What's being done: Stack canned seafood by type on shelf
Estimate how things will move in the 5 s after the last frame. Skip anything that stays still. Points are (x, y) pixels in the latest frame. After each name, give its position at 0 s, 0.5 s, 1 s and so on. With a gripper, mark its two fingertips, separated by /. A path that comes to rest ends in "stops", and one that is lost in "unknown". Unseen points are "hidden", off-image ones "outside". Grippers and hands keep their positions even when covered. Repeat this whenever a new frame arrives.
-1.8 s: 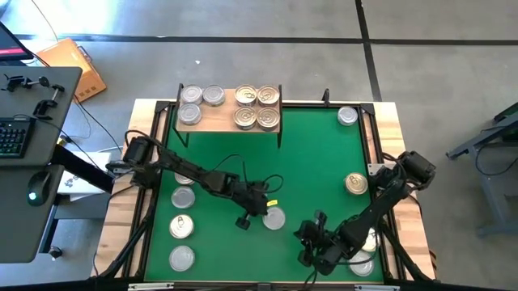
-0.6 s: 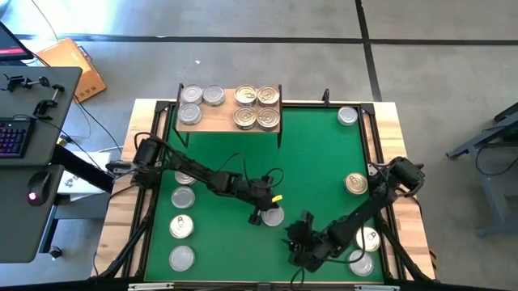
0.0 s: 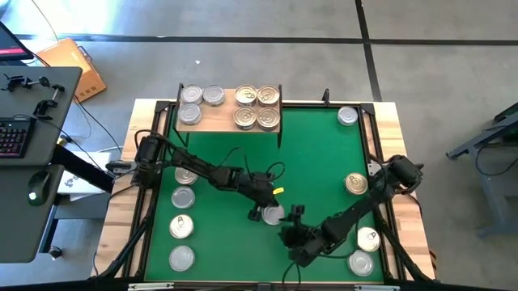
robot's right gripper: (278, 233)/(279, 220) (278, 227)/(278, 213) (279, 232)/(280, 217) (278, 231)/(280, 216) (280, 233)/(281, 218) (281, 233)/(283, 218) (281, 233)/(283, 218) (279, 227)/(281, 212) (280, 228)/(282, 214) (286, 224)/(290, 211) (281, 216)/(287, 204)

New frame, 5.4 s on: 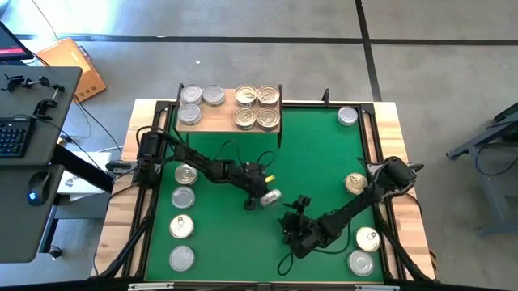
silver seafood can: (270, 198) (276, 199) (271, 199) (267, 198) (269, 197) (252, 200) (236, 170) (221, 139) (213, 120) (214, 116) (213, 114)
robot's left gripper: (271, 196)/(271, 196) (271, 194)/(271, 194) (263, 179)/(263, 179) (252, 189)/(252, 189) (240, 189)/(240, 189) (219, 205)/(219, 205) (190, 210)/(190, 210) (184, 205)/(184, 205) (184, 205)/(184, 205) stops
robot's right gripper: (278, 218)/(283, 205) (294, 209)/(297, 196) (269, 221)/(271, 206) (266, 214)/(267, 199) (269, 206)/(269, 192) (252, 203)/(252, 196) (223, 141)/(224, 134) (210, 125)/(210, 119) (214, 131)/(213, 120) (209, 130)/(210, 117) (219, 122)/(219, 121)

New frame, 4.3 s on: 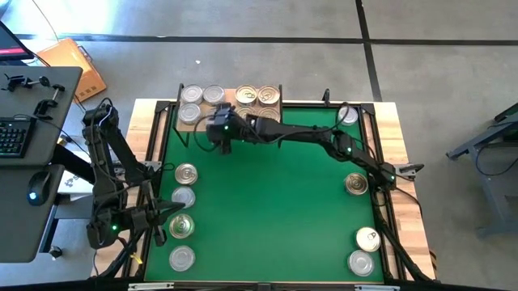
robot's left gripper: (185, 205)/(185, 205) (186, 203)/(186, 203) (187, 201)/(187, 201) (187, 201)/(187, 201) (190, 185)/(190, 185) (196, 123)/(196, 123) (215, 99)/(215, 99) (216, 93)/(216, 93) (213, 95)/(213, 95) (212, 98)/(212, 98) (216, 153)/(216, 153)
robot's right gripper: (210, 132)/(210, 119) (219, 123)/(219, 120) (219, 119)/(219, 119) (215, 113)/(215, 113) (219, 122)/(219, 122) (246, 191)/(246, 191) (255, 193)/(255, 193) (255, 190)/(255, 190) (254, 191)/(254, 191) (242, 192)/(242, 192) (246, 199)/(246, 196)

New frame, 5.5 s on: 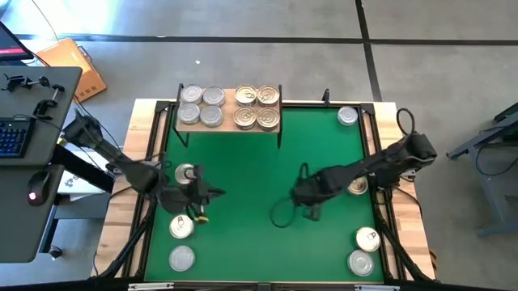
gold-lidded can with pink label: (355, 184) (355, 184) (346, 188) (307, 199) (306, 196) (283, 201) (257, 205) (257, 205) (257, 205) (256, 204) (252, 200)
robot's left gripper: (226, 191)/(226, 191) (238, 198)/(238, 198) (239, 194)/(239, 194) (240, 196)/(240, 196) (241, 198)/(241, 198) (242, 198)/(242, 198) (257, 203)/(257, 203) (256, 197)/(256, 197) (254, 196)/(254, 196) stops
robot's right gripper: (309, 200)/(311, 194) (354, 185)/(354, 184) (341, 192)/(341, 192) (275, 206)/(275, 206) (311, 195)/(311, 195) (287, 202)/(287, 202) (273, 209)/(273, 209) (272, 216)/(272, 216) (266, 217)/(268, 205) stops

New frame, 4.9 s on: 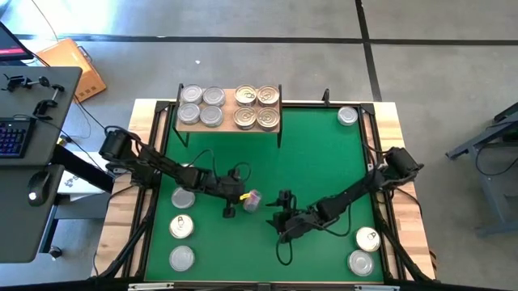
gold-lidded can with pink label: (252, 200) (254, 200) (253, 201) (253, 202) (253, 203) (253, 204) (251, 205) (251, 180) (262, 121) (269, 94) (269, 94)
robot's left gripper: (249, 197)/(249, 197) (251, 191)/(251, 191) (238, 187)/(238, 187) (238, 189)/(238, 189) (238, 189)/(238, 189) (238, 191)/(238, 191) (238, 190)/(238, 190) (233, 189)/(233, 189) (226, 183)/(226, 183) stops
robot's right gripper: (266, 220)/(266, 205) (262, 211)/(259, 197) (255, 207)/(248, 194) (253, 212)/(246, 199) (246, 210)/(239, 196) (258, 207)/(245, 193) (251, 215)/(241, 201) (245, 202)/(241, 192) (256, 111)/(257, 100) (262, 93)/(264, 83) (264, 90)/(266, 80)

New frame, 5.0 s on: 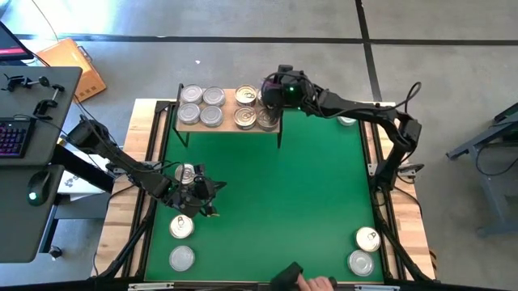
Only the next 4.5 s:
robot's left gripper: (226, 183)/(226, 183) (227, 183)/(227, 183) (227, 183)/(227, 183) (227, 184)/(227, 184) (229, 186)/(229, 186) (241, 190)/(241, 190) (245, 200)/(245, 200) (258, 205)/(258, 205) stops
robot's right gripper: (264, 90)/(266, 80) (262, 91)/(266, 79) (261, 99)/(264, 83) (261, 107)/(265, 90) (282, 183)/(283, 172) (309, 228)/(312, 220) (330, 242)/(333, 237) (339, 248)/(340, 247) (360, 272)/(360, 272) (350, 270)/(350, 270)

